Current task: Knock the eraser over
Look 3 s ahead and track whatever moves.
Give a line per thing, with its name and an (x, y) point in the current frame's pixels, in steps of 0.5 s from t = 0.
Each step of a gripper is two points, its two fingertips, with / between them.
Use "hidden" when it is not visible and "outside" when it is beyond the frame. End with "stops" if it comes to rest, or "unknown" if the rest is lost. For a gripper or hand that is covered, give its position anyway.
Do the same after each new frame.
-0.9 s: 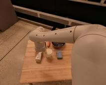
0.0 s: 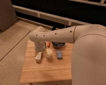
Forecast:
robot's right gripper: (37, 56)/(47, 55) (37, 56)/(47, 55) (38, 50)/(48, 49) (41, 48)/(50, 47) (42, 47)/(51, 45) (43, 49)/(51, 47) (43, 45)/(51, 43)

